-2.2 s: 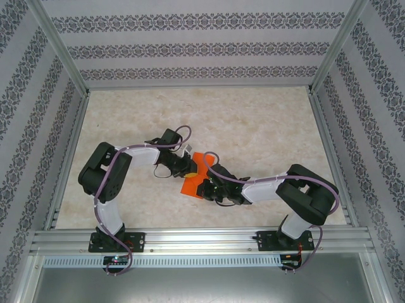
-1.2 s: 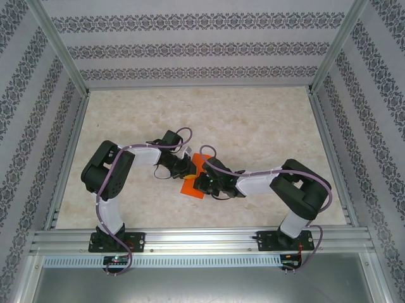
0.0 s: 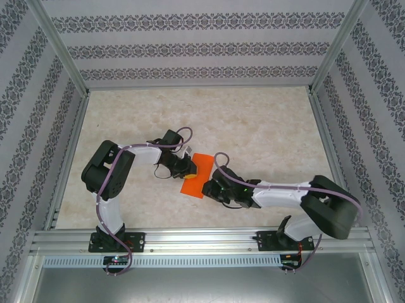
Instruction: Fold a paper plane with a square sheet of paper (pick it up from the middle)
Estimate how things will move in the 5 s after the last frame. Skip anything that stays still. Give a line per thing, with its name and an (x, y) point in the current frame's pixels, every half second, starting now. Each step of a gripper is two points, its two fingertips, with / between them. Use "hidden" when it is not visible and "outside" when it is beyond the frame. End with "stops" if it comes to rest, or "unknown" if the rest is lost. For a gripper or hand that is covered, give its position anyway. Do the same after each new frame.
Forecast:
orange paper sheet: (198, 175) (198, 175) (198, 174) (198, 174) (197, 174) (197, 174) (200, 171) (224, 158) (237, 162) (219, 173) (211, 174)
robot's left gripper: (194, 176)/(197, 175) (193, 171)/(197, 169) (192, 173)/(196, 171) (192, 174)/(196, 173) (192, 175)/(195, 174) (192, 175)/(195, 174) (191, 170)/(195, 169) (178, 151)/(185, 149) (164, 149)/(173, 146) (146, 151)/(155, 146) (143, 152)/(152, 148)
robot's right gripper: (204, 191)/(208, 193) (206, 177)/(213, 182) (201, 179)/(209, 183) (202, 179)/(208, 183) (198, 176)/(205, 180) (198, 177)/(202, 180) (200, 177)/(201, 177) (221, 160)/(222, 161) (242, 163)/(242, 163) (216, 172)/(218, 172) (190, 179)/(199, 178)

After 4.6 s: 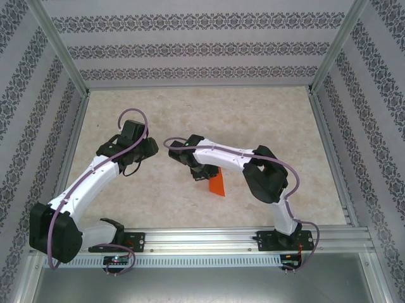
orange paper sheet: (215, 175) (210, 174) (205, 174) stops
robot's left gripper: (144, 152)/(153, 147) (144, 152)/(154, 148) (174, 161)/(182, 158) (186, 169)/(192, 168) (187, 169)/(193, 168) (190, 171)/(198, 171) (199, 187)/(210, 195) (200, 190)/(210, 202) (200, 188)/(206, 195) (201, 186)/(209, 196) (201, 189)/(210, 202)
robot's right gripper: (210, 176)/(213, 175) (189, 177)/(199, 177) (209, 171)/(220, 175) (204, 168)/(213, 172) (202, 168)/(207, 170) (208, 172)/(210, 174) stops

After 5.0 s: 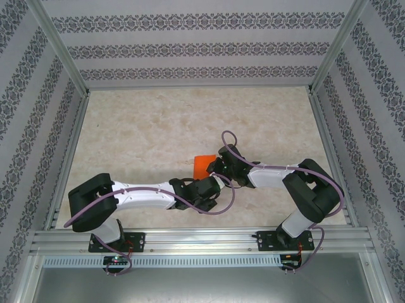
robot's left gripper: (201, 189)/(210, 202) (202, 187)/(205, 190) (203, 188)/(203, 188) (201, 185)/(202, 186) (199, 185)/(199, 185) stops
robot's right gripper: (208, 171)/(210, 172) (208, 170)/(210, 172) (210, 170)/(215, 174) (208, 158)/(209, 158) (207, 165)/(208, 165) (207, 167)/(208, 167) (207, 167)/(208, 167) (207, 167)/(208, 167) (207, 167)/(208, 167) (209, 162)/(212, 163) (203, 178)/(203, 178)

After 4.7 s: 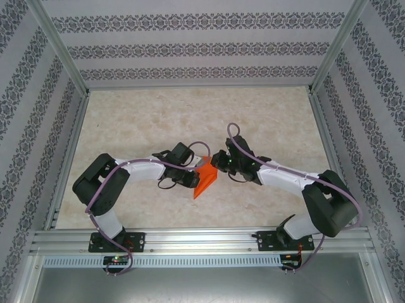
robot's left gripper: (197, 184)/(197, 184) (197, 184)/(197, 184) (197, 184)/(198, 184) (198, 184)/(198, 184) (198, 184)/(199, 184) (198, 183)/(199, 184) (198, 183)/(199, 184) (198, 183)/(199, 183) (198, 183)/(199, 183) (195, 175)/(200, 176) (196, 184)/(199, 184)
robot's right gripper: (211, 162)/(212, 162) (201, 178)/(201, 178) (203, 183)/(203, 183) (205, 182)/(205, 182) (210, 178)/(210, 178) (213, 174)/(214, 174) (215, 175)/(216, 176) (208, 173)/(208, 174) (206, 178)/(207, 178) stops

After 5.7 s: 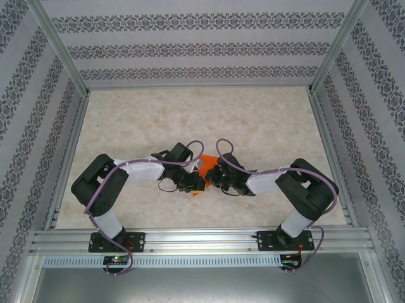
robot's left gripper: (202, 192)/(205, 191) (199, 193)/(202, 193) (200, 195)/(202, 195) (198, 198)/(200, 198) (190, 207)/(192, 207) (200, 186)/(202, 185) (198, 193)/(201, 192) (197, 194)/(199, 193) (197, 194)/(198, 194) (194, 190)/(196, 189) (201, 190)/(202, 189)

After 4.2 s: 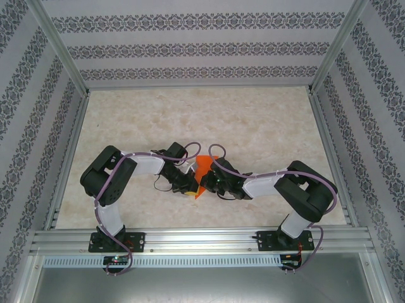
robot's left gripper: (197, 194)/(198, 194) (198, 186)/(200, 185) (198, 196)/(199, 196) (200, 193)/(201, 192) (198, 194)/(199, 194) (195, 196)/(196, 195) (193, 198)/(194, 197) (189, 192)/(192, 191) (196, 193)/(198, 192) stops

